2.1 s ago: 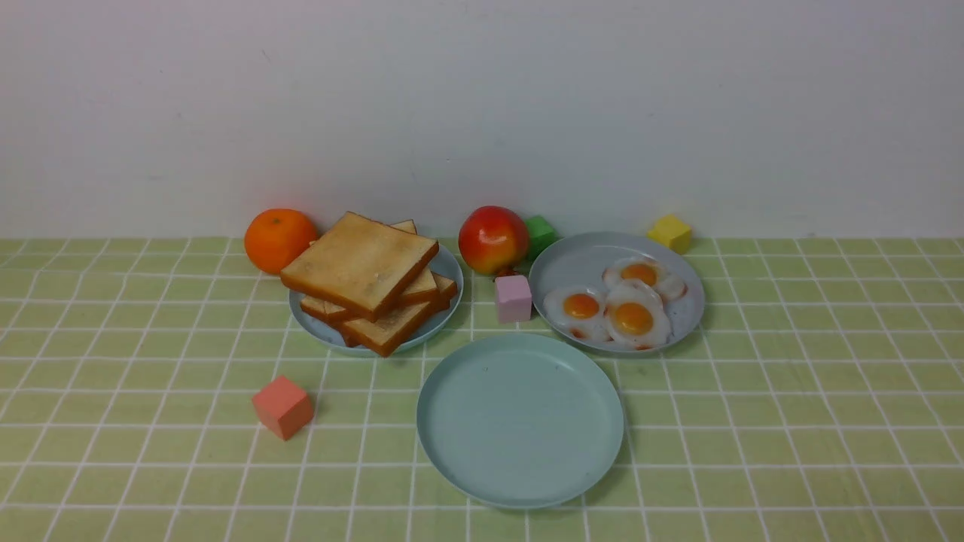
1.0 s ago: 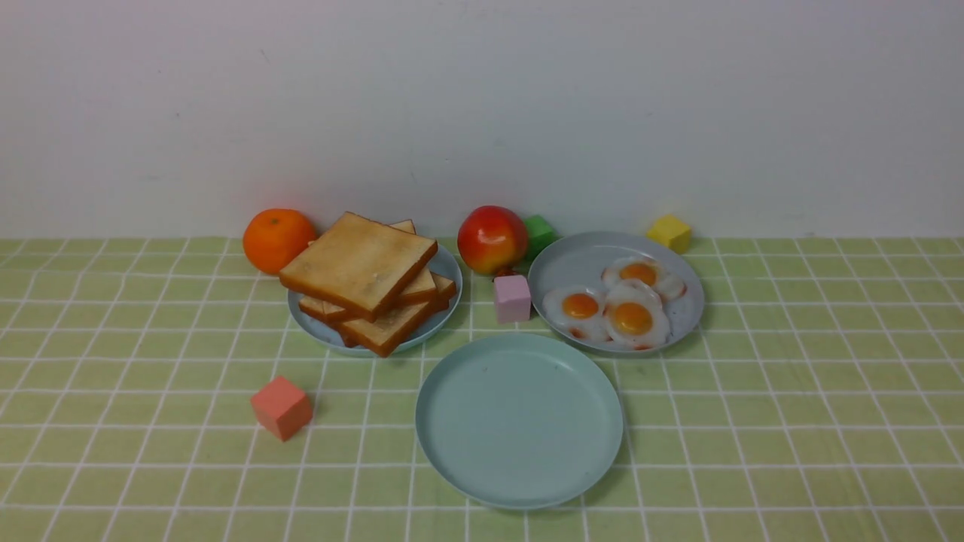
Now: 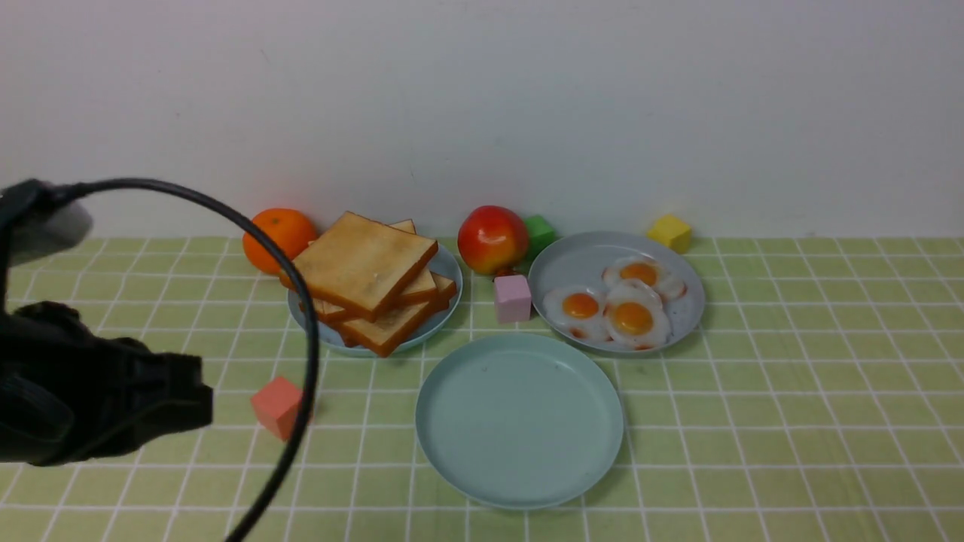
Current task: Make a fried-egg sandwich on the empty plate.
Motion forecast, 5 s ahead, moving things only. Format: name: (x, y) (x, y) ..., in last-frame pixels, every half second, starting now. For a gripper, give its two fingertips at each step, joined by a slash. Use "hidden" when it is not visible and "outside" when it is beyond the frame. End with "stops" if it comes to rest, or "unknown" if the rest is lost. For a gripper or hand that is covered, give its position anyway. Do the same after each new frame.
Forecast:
toast slice: (359, 265) (359, 265) (359, 265) (359, 265) (356, 265) (399, 298) (474, 370) (515, 415) (526, 426) stops
robot's left gripper: (198, 403)/(198, 403) (348, 369)/(348, 369) (395, 270)/(398, 271) (391, 247)/(430, 262) (393, 266)/(414, 276) (413, 227)/(417, 228) (567, 401)/(569, 404) (555, 394)/(575, 419) (562, 376)/(591, 405) (492, 336)/(492, 336) (248, 388)/(248, 388)
robot's right gripper: outside outside outside outside outside outside outside outside outside (830, 363)/(842, 359) (673, 297)/(700, 290)

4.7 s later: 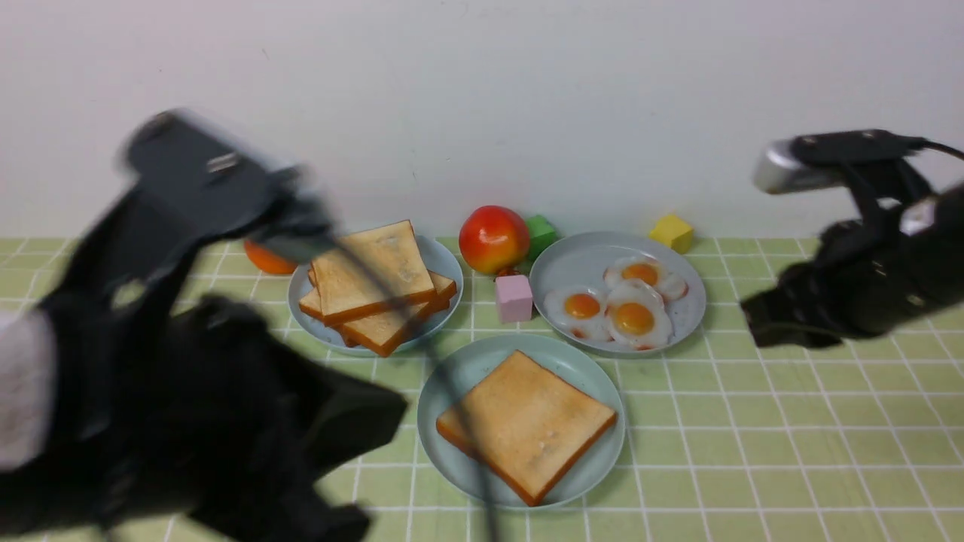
robot's left gripper: (392, 415)/(392, 415) (225, 396)/(225, 396) (228, 376)/(228, 376) (230, 349)/(230, 349) (230, 349)/(231, 350) (229, 349)/(231, 350) (229, 348)/(231, 350) (228, 347)/(232, 350) (228, 349)/(232, 352) (219, 340)/(223, 344) (205, 335)/(211, 340)
robot's right gripper: (750, 334)/(763, 331) (663, 289)/(695, 279) (635, 283)/(664, 282) (624, 283)/(652, 280) (623, 287)/(642, 287) (620, 288)/(643, 286) (621, 287)/(636, 285) (631, 285)/(632, 285) (649, 269)/(650, 269) (600, 312)/(629, 302) (589, 328)/(645, 308)

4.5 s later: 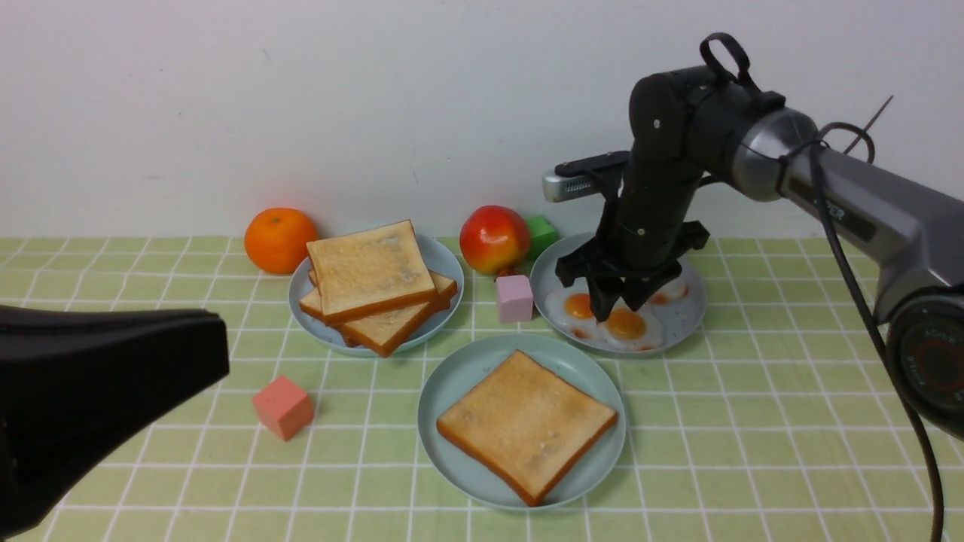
fried egg: (628, 321) (632, 321) (636, 322) (649, 312) (650, 297) (651, 283) (607, 328) (554, 387) (533, 415) stops
robot's left gripper: (219, 340)/(223, 344) (205, 335)/(211, 340) (204, 335)/(212, 340) (204, 335)/(212, 340) (203, 353)/(210, 359) (203, 355)/(211, 362) (201, 353)/(211, 361) (200, 351)/(210, 360) (199, 352)/(211, 361) (202, 357)/(214, 367) (231, 435)/(244, 445)
robot's right gripper: (600, 312)/(629, 302) (589, 328)/(645, 308) (594, 330)/(632, 316) (619, 309)/(628, 305) (628, 308)/(633, 306) (622, 280)/(627, 278) (603, 246)/(609, 244) (512, 414)/(517, 410) (511, 407)/(516, 402) (486, 424)/(511, 402) (554, 384)/(583, 360)

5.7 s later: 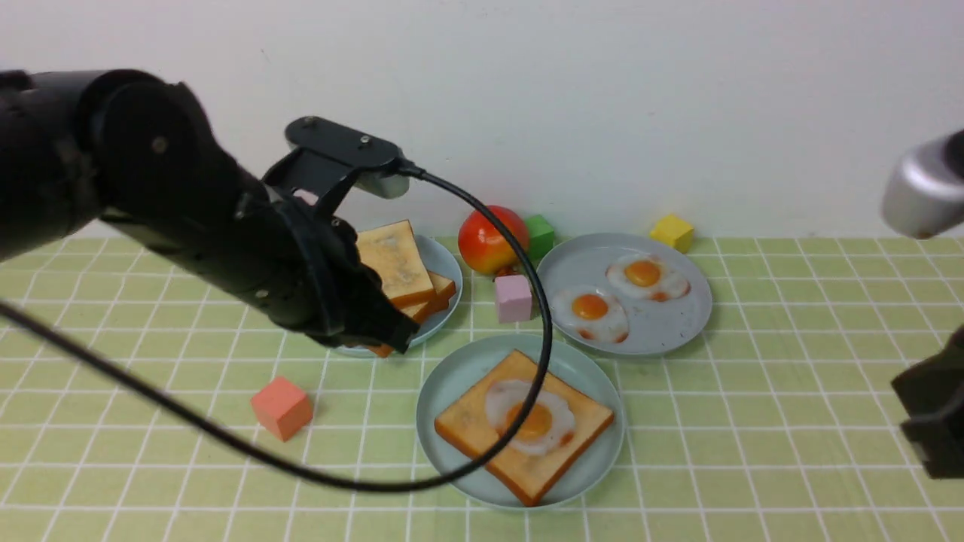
toast slice: (371, 273) (371, 273) (371, 273) (373, 273) (386, 272) (419, 292) (496, 380) (507, 388) (515, 394) stops
robot's left gripper: (381, 336)/(381, 336) (377, 269)/(393, 281) (348, 267)/(387, 308) (348, 285)/(379, 324) (359, 295)/(361, 299) (459, 327)/(463, 330) (521, 401)/(525, 405) (536, 412)/(546, 420) (530, 418)/(558, 439) (536, 248)/(553, 255) (270, 394)/(270, 394)
robot's right gripper: (906, 394)/(907, 393) outside outside outside outside outside outside outside outside outside outside

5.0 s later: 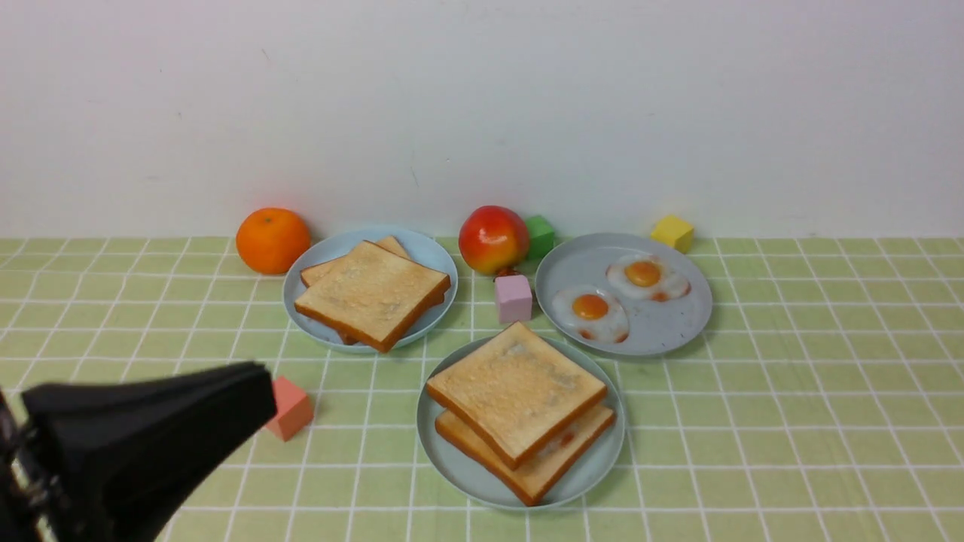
robot's left gripper: (270, 394)/(270, 394) (211, 456)/(211, 456) (213, 459)/(213, 459) (213, 459)/(213, 459) (213, 459)/(214, 461) (212, 459)/(214, 462) (115, 443)/(118, 445) outside stops

